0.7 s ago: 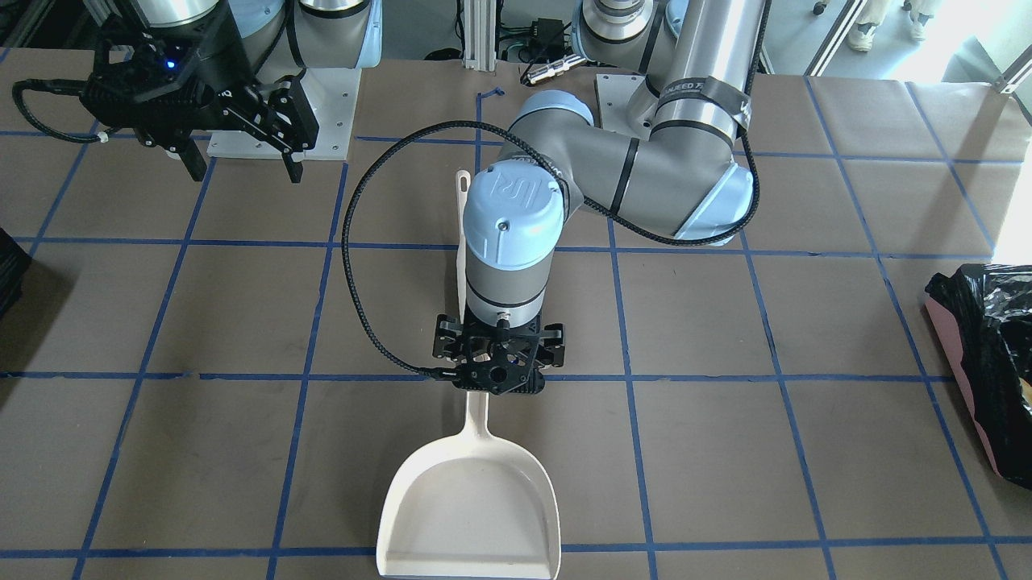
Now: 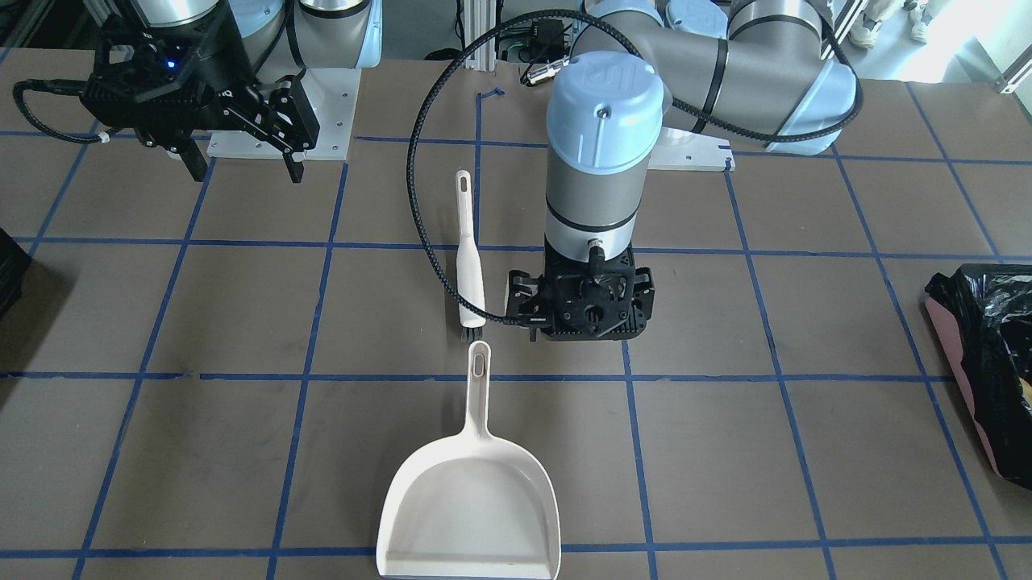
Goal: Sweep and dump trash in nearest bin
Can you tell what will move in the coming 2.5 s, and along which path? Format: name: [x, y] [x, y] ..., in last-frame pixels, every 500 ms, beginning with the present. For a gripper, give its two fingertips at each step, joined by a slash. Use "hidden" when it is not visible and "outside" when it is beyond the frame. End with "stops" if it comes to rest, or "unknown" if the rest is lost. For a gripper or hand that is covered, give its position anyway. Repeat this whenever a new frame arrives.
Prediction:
robot's left gripper: [610, 334]/[535, 335] [664, 284]/[585, 286] [715, 233]/[634, 234] [763, 207]/[682, 203] [781, 195]/[700, 191] [786, 197]/[705, 193]

